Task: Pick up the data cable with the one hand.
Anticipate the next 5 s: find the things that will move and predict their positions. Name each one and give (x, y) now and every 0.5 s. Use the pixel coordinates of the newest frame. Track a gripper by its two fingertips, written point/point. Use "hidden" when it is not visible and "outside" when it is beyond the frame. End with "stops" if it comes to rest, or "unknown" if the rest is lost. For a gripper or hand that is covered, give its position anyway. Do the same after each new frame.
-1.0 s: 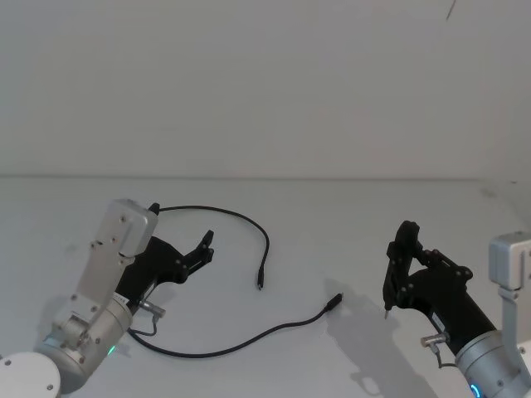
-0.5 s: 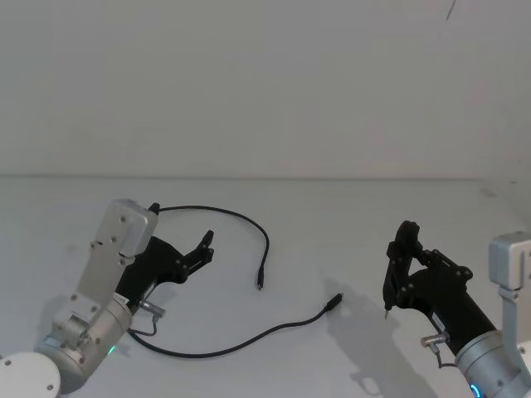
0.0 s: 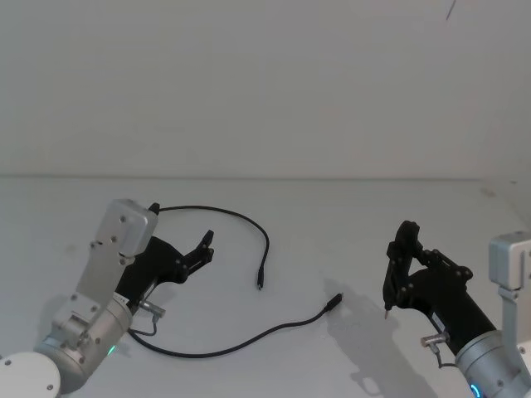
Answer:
black electric screwdriver: (398, 265) (398, 265) (398, 265) (398, 263) (398, 261) (398, 261) (398, 261) (398, 263) (398, 265) (402, 254) (410, 214)
robot's left gripper: (157, 207)/(208, 235) (164, 212)/(214, 242) (192, 236)/(236, 272) (221, 272)/(256, 316) (237, 298)/(269, 341) (245, 302)/(279, 341) (253, 306)/(289, 342) (264, 309)/(292, 336) (273, 316)/(284, 327) (276, 320)/(278, 323) (279, 310)/(281, 313)
robot's right gripper: (394, 243)/(410, 239) (394, 243)/(410, 239) (394, 243)/(410, 239) (394, 243)/(410, 239) (394, 243)/(410, 239) (394, 243)/(410, 239) (394, 243)/(410, 239) (394, 243)/(410, 239) (394, 243)/(410, 239) (396, 240)/(412, 236) (410, 188)/(427, 185)

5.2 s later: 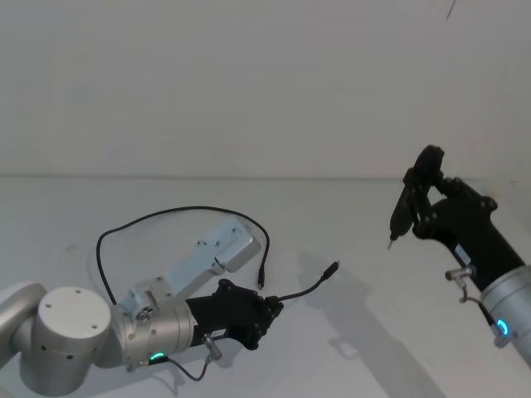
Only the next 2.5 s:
black electric screwdriver: (414, 192) (405, 179) (389, 180) (378, 184) (370, 188) (368, 191)
robot's right gripper: (413, 169)/(429, 165) (405, 153)/(420, 151) (389, 155)/(403, 153) (377, 159)/(390, 157) (369, 164)/(381, 162) (367, 167)/(380, 164)

